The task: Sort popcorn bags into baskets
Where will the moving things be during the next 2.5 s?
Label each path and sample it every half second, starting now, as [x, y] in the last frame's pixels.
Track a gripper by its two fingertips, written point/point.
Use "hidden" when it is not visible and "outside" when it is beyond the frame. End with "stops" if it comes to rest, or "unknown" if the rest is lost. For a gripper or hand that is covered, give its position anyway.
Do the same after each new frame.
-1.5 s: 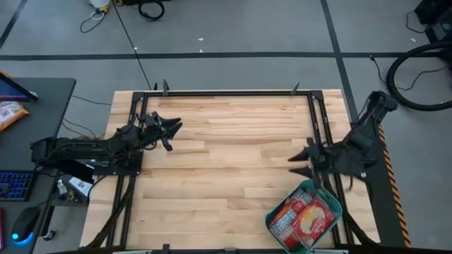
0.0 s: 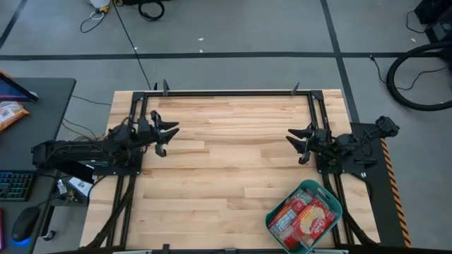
robot's left gripper: [179, 123]/[180, 128] [166, 125]/[166, 129] stops

